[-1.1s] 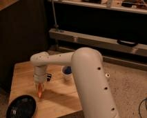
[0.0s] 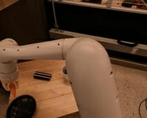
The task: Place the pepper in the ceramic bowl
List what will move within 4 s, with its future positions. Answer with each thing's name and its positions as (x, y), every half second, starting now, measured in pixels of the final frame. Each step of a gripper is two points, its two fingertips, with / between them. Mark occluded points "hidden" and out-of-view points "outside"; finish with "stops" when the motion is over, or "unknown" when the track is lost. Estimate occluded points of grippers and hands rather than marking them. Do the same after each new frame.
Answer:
orange-red pepper: (13, 89) (5, 94) (11, 98) (14, 101) (15, 102) (18, 103) (20, 104) (21, 106) (22, 108)
robot's right gripper: (21, 88)/(11, 91) (7, 92)/outside (12, 97)/(2, 102) (16, 100)/(6, 105) (16, 101)/(6, 106) (20, 103)/(10, 107) (22, 104)/(12, 109) (27, 102)/(5, 113) (26, 101)/(4, 113)

